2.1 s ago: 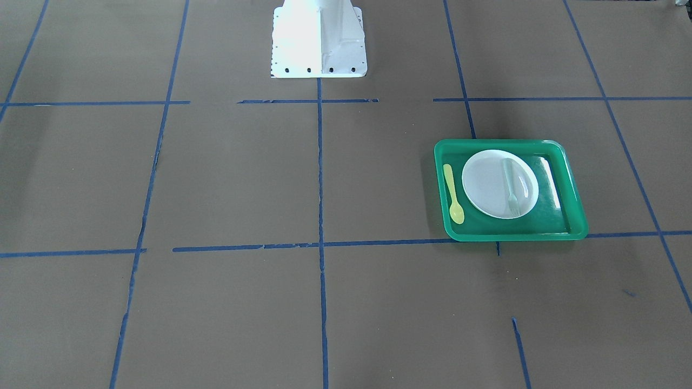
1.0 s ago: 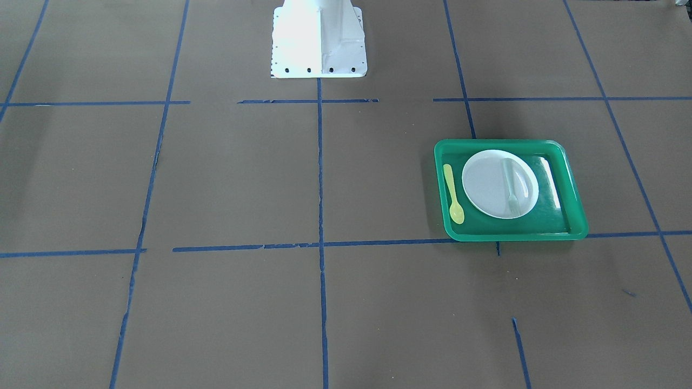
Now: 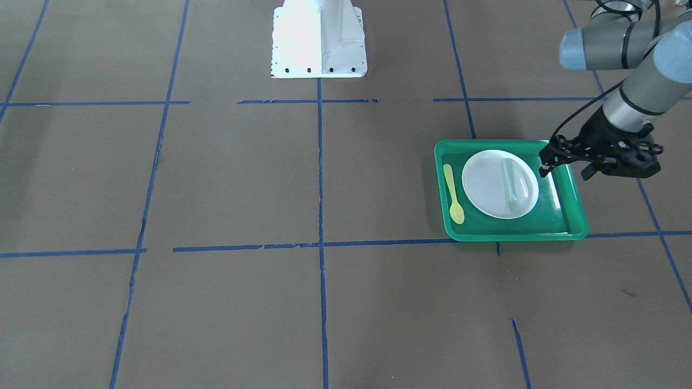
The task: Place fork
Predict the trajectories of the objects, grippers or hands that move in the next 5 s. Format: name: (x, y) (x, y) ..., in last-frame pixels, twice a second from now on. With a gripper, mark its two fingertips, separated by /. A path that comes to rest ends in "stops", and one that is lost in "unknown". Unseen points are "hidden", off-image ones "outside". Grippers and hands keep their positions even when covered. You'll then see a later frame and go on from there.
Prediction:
pale green plastic fork: (511, 187) (511, 187) (511, 187) (511, 187) (511, 187) (510, 187) (508, 187) (509, 186) (514, 185) (530, 183) (547, 181)
robot's left gripper: (563, 180)/(525, 177) (530, 187)/(495, 186) (522, 188)/(489, 187) (520, 188)/(491, 188) (517, 189)/(494, 189) (510, 189)/(499, 189) (510, 189)/(500, 189) (508, 189)/(501, 189) (509, 186)/(504, 186) (524, 168)/(518, 167) (553, 174)/(547, 174)

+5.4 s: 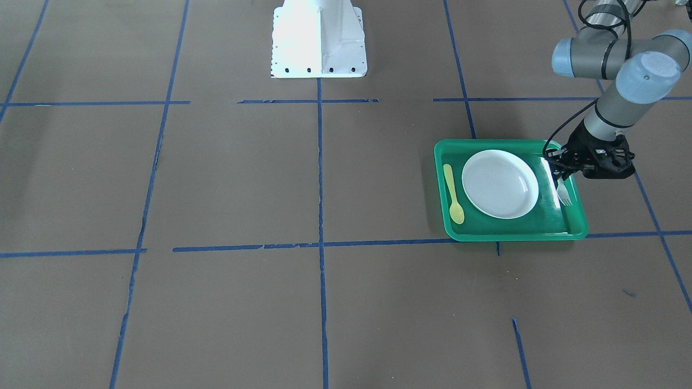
robot's left gripper: (558, 180)/(552, 180) (556, 189)/(551, 189) (553, 189)/(548, 189) (553, 189)/(547, 189) (548, 188)/(542, 188) (551, 187)/(536, 187) (562, 180)/(528, 180) (582, 175)/(545, 172) (674, 173)/(627, 164) outside outside

